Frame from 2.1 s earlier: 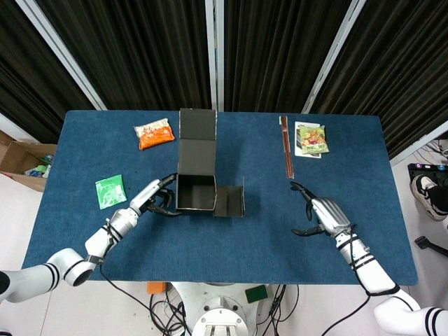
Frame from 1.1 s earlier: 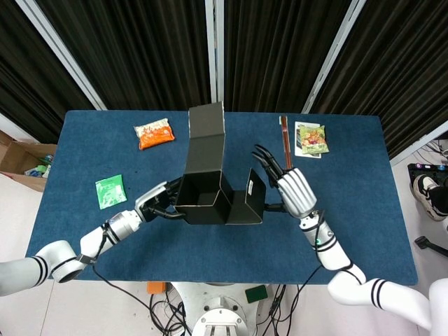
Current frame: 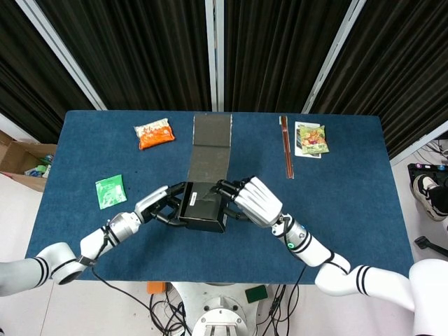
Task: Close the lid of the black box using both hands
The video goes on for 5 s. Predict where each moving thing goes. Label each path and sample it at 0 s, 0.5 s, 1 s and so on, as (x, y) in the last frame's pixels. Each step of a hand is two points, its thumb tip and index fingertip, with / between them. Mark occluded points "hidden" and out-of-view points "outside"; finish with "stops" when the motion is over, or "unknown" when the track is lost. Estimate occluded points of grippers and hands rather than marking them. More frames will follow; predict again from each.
black cardboard box: (208, 175) (214, 179) (214, 180) (210, 181) (209, 182) (209, 183) (210, 184) (209, 183) stops
left hand: (187, 224)/(187, 183) (190, 226)/(192, 186) (192, 227)/(193, 189) (191, 227)/(190, 191) (190, 229)/(190, 192) (190, 230)/(190, 193) (190, 231)/(190, 194) (190, 230)/(190, 193) (189, 230)/(189, 192) (187, 230)/(188, 191) (185, 229)/(188, 187)
right hand: (223, 210)/(218, 183) (227, 219)/(216, 192) (227, 221)/(215, 197) (224, 223)/(211, 200) (221, 225)/(206, 202) (221, 226)/(209, 207) (222, 228)/(211, 208) (222, 227)/(211, 207) (224, 225)/(211, 204) (231, 221)/(210, 196) (249, 223)/(230, 187)

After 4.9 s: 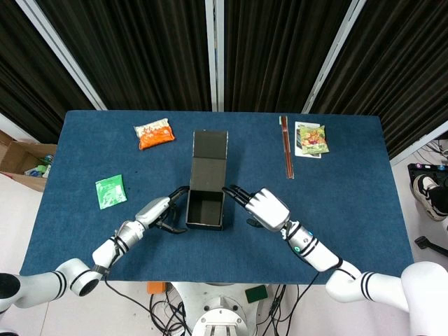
black cardboard box: (208, 180) (208, 180) (209, 177) (211, 175) (217, 177) (223, 196) (215, 210) (209, 208) (209, 208) (212, 201) (214, 195)
left hand: (187, 230)/(189, 188) (180, 228)/(183, 187) (192, 226)/(191, 186) (195, 223)/(193, 186) (199, 229)/(197, 189) (205, 232)/(205, 192) (197, 222)/(198, 184) (191, 223)/(196, 180) (188, 225)/(188, 183) (177, 223)/(176, 180) (174, 222)/(173, 179)
right hand: (246, 220)/(225, 187) (258, 230)/(250, 186) (265, 213)/(262, 165) (266, 213)/(265, 165) (254, 197)/(261, 153) (230, 181)/(222, 143) (199, 210)/(193, 170) (206, 213)/(198, 174) (209, 217)/(199, 178) (214, 214)/(205, 182) (219, 210)/(212, 184)

